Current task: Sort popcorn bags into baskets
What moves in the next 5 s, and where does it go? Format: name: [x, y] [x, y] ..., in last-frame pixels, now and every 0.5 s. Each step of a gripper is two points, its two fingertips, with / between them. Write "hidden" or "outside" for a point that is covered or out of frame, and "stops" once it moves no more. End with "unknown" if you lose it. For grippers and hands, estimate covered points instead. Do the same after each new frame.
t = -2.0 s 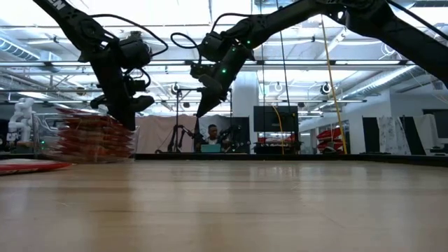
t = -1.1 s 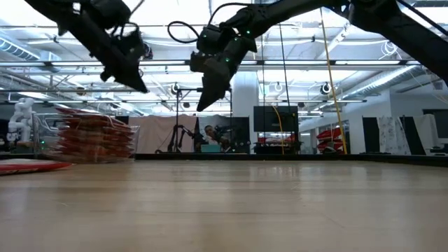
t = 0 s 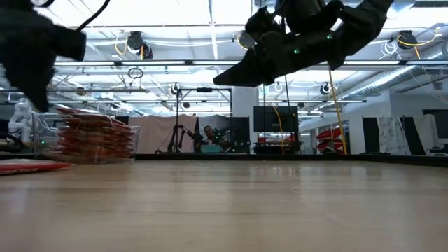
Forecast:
red popcorn bag: [20, 167] [31, 168] [52, 169] [60, 168] [62, 167] [64, 167] [64, 167] [84, 168] [99, 159] [115, 149] [160, 131]
robot's left gripper: [48, 110]/[48, 109] [33, 165]/[34, 165] [134, 106]/[133, 104] [24, 150]/[23, 150] [2, 173]/[2, 174] [22, 171]/[22, 172] [31, 171]/[30, 171] [43, 175]/[43, 175] [56, 173]/[55, 173] [69, 152]/[69, 151] [97, 87]/[96, 85]
robot's right gripper: [215, 81]/[215, 81] [217, 74]/[217, 74] [225, 80]/[225, 81] [185, 106]/[190, 109] [158, 155]/[160, 144] [155, 161]/[147, 142] [146, 166]/[136, 144] [175, 158]/[159, 137] [164, 173]/[149, 152] [155, 156]/[155, 155] [182, 115]/[182, 115]

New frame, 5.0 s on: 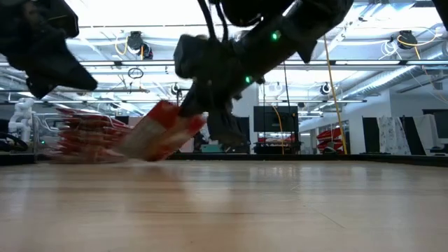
red popcorn bag: [160, 131] [167, 122] [168, 124] [162, 125] [165, 108] [174, 79] [184, 29] [190, 11] [193, 17] [209, 40] [216, 54]
robot's left gripper: [97, 87]/[96, 85] [116, 102]/[125, 83] [134, 104]/[141, 88] [147, 108]/[144, 122] [156, 119]/[155, 121] [167, 79]/[167, 80] [167, 22]/[167, 23] outside [170, 8]/[171, 9] outside [212, 19]/[219, 22]
robot's right gripper: [182, 115]/[182, 115] [190, 98]/[190, 98] [190, 99]/[190, 99] [185, 101]/[185, 101] [184, 105]/[184, 105] [201, 74]/[202, 70] [238, 45]/[241, 42] [205, 35]/[210, 34] [205, 39]/[206, 39] [237, 65]/[237, 65] [242, 78]/[242, 77]

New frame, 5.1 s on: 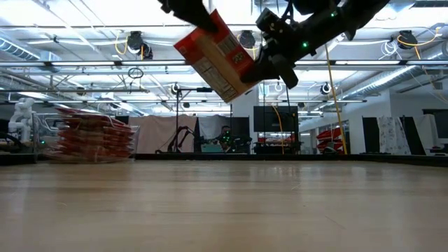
red popcorn bag: [217, 57] [215, 55] [186, 50] [134, 62] [102, 77] [93, 93] [86, 102] [84, 107] [88, 111] stops
robot's left gripper: [213, 27]/[218, 29] [211, 38]/[211, 39] [184, 33]/[184, 33] [136, 46]/[136, 46] [106, 62]/[106, 62] [96, 80]/[96, 80] [85, 91]/[84, 96] [83, 95]/[81, 105] [78, 99]/[77, 110] [93, 84]/[98, 92] [158, 48]/[162, 47]
robot's right gripper: [242, 79]/[242, 78] [241, 79]/[241, 79] [254, 76]/[255, 70] [267, 77]/[266, 75] [268, 77]/[268, 76] [268, 77]/[268, 76] [269, 78]/[268, 76] [269, 79]/[268, 77] [269, 79]/[268, 78] [270, 80]/[268, 78] [277, 71]/[276, 71]

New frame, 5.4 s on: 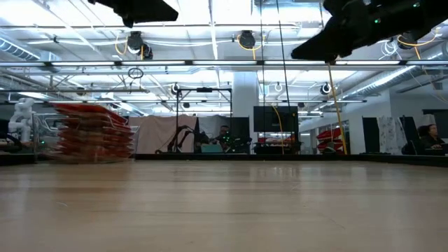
robot's left gripper: [177, 18]/[178, 16] [171, 31]/[171, 31] [152, 47]/[151, 47] [135, 55]/[135, 55] [126, 46]/[126, 46] [122, 39]/[122, 39] [120, 39]/[120, 39] [119, 42]/[118, 42] [116, 38]/[116, 38] stops
robot's right gripper: [292, 52]/[291, 55] [307, 46]/[307, 46] [320, 66]/[320, 66] [335, 73]/[335, 73] [343, 69]/[343, 69] [349, 61]/[349, 61] [345, 73]/[345, 73] [347, 74]/[347, 74] [346, 72]/[346, 72] [351, 73]/[351, 73] [355, 69]/[355, 69]

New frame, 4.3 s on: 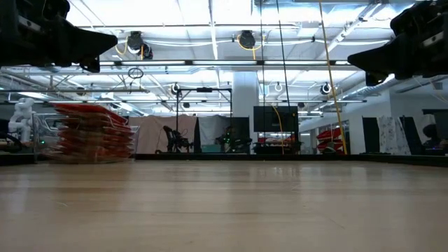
robot's left gripper: [116, 38]/[116, 38] [116, 39]/[116, 38] [105, 24]/[105, 23] [96, 27]/[96, 27] [98, 43]/[98, 43] [102, 59]/[101, 58] stops

